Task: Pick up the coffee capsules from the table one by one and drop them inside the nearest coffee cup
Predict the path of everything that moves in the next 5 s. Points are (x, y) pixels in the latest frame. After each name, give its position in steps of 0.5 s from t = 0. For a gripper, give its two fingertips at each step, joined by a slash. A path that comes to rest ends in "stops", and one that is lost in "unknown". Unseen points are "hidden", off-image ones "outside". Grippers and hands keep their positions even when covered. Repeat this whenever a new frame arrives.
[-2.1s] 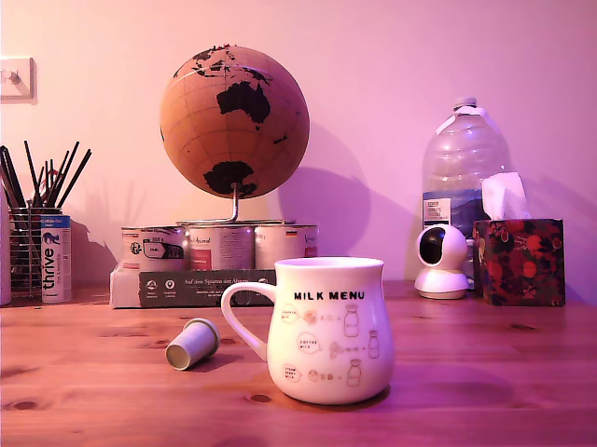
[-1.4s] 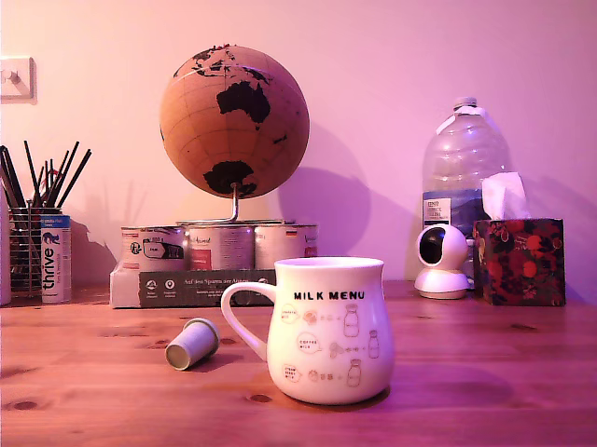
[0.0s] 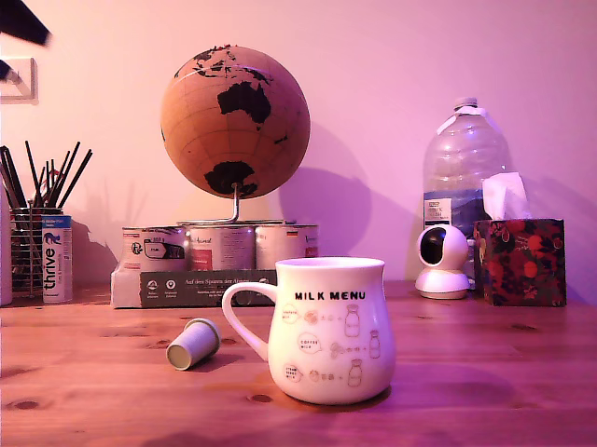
white coffee capsule: (193, 344) (193, 344) (193, 344) (193, 344) (193, 344) (193, 344) (193, 344) (193, 344) (194, 344) (197, 344) (208, 297)
gripper: (19, 84)/(55, 51) (25, 170)/(76, 147) (37, 234)/(91, 221) (73, 279)/(127, 271) (88, 316)/(143, 312) (120, 325)/(173, 322) (145, 336)/(197, 335) (175, 338)/(226, 340) (190, 342)/(215, 344) (194, 342)/(211, 345) (195, 282)/(210, 284)

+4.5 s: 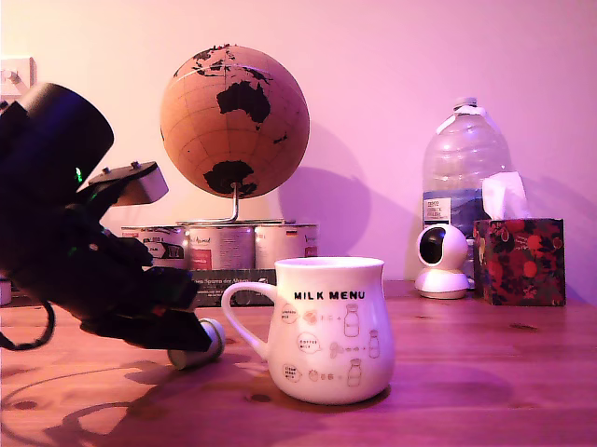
white coffee capsule: (197, 344) (208, 297) (219, 251) (237, 212) (277, 208) (317, 225) (326, 244) hidden hidden hidden hidden
gripper: (194, 342)/(211, 345) (195, 282)/(210, 284) (204, 212)/(217, 210) (229, 213)/(241, 212) (276, 190)/(289, 188) (315, 226)/(329, 228) (325, 246)/(339, 250) (322, 247)/(335, 251) (322, 240)/(356, 252) (322, 250)/(334, 254) (210, 198)/(211, 198)

